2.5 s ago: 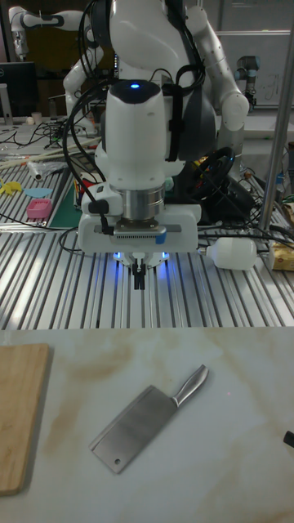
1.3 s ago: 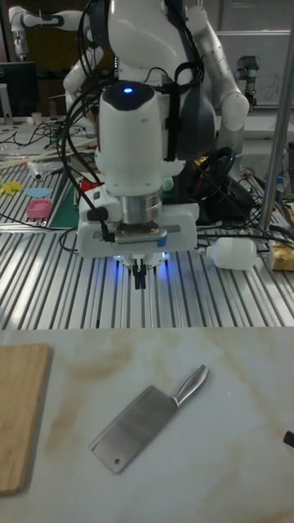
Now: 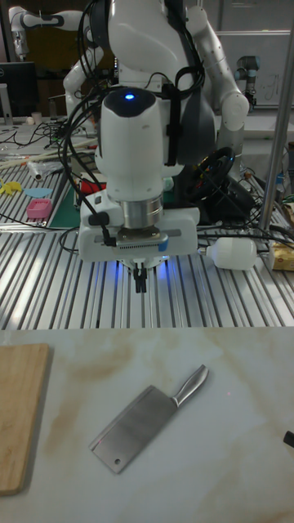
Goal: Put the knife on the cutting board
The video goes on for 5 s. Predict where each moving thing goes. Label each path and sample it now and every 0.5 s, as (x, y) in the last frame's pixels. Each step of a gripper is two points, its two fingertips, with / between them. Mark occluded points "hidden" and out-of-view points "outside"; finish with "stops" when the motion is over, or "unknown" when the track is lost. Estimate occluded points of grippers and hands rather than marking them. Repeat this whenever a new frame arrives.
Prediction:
robot gripper: (138, 292)/(144, 292) (135, 306)/(140, 306) (132, 316)/(137, 317) (131, 317)/(136, 318) (131, 317)/(136, 318) (132, 316)/(138, 317) (146, 328)/(151, 329) (163, 343)/(168, 344) (174, 354)/(180, 357) (178, 361)/(183, 363) (180, 365)/(185, 368)

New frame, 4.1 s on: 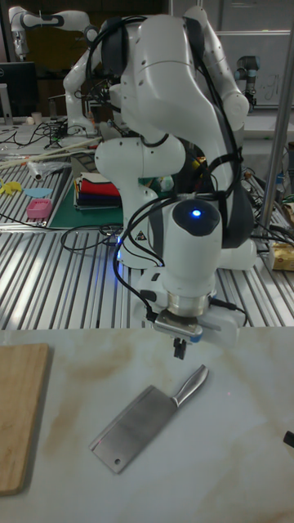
robot gripper: (176, 357)/(181, 359) (178, 361)/(183, 364) (180, 365)/(185, 368) (180, 374)/(185, 377) (180, 383)/(185, 386) (180, 389)/(185, 392) (179, 394)/(184, 397) (174, 393)/(187, 402) (167, 389)/(194, 406) (163, 386)/(199, 409) (162, 385)/(199, 409)

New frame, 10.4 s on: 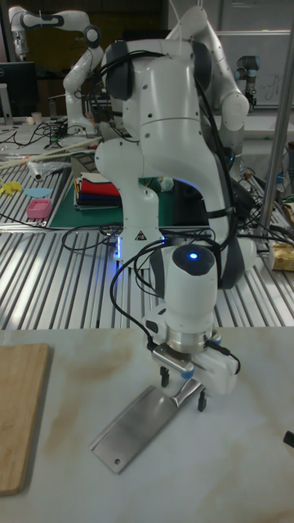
steel cleaver knife: (146, 420) (146, 420) (146, 420) (146, 420) (146, 420) (145, 420) (145, 420) (145, 416) (145, 408) (144, 400) (132, 386)
robot gripper: (164, 386)/(201, 411) (165, 388)/(199, 410) (167, 389)/(197, 409) (168, 390)/(195, 409) (170, 392)/(192, 408) (171, 393)/(190, 407) (173, 395)/(187, 406) (174, 389)/(187, 400) (174, 379)/(188, 390) (175, 370)/(188, 380) (165, 358)/(178, 368)

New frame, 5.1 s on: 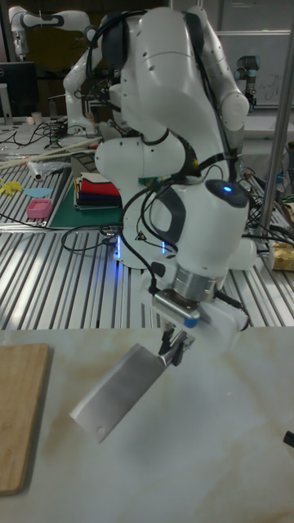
steel cleaver knife: (130, 383) (116, 386) (103, 389) (98, 391) (98, 392) (99, 392) (79, 393) (54, 393) (34, 393) (23, 386) (13, 380)
robot gripper: (162, 355)/(175, 365) (148, 357)/(161, 366) (133, 359)/(147, 367) (128, 359)/(141, 367) (128, 360)/(141, 367) (128, 360)/(141, 367) (106, 359)/(120, 366) (80, 358)/(94, 363) (58, 357)/(73, 362) (40, 360)/(54, 364) (21, 362)/(36, 367)

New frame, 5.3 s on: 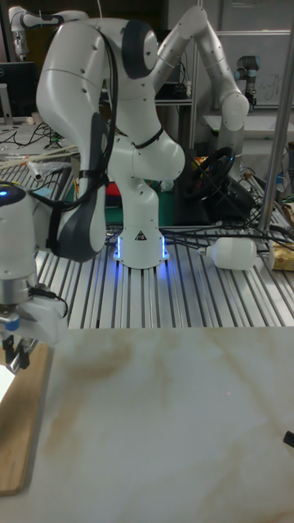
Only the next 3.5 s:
steel cleaver knife: (6, 376) (4, 374) (3, 374) (2, 377) (2, 378) (2, 379) (1, 381) (2, 386)
robot gripper: (10, 364)/(24, 368) (4, 367)/(16, 372) (0, 371)/(10, 375) (0, 375)/(8, 379) (0, 377)/(8, 381) (0, 378)/(7, 383) (0, 378)/(9, 384) (0, 376)/(15, 385)

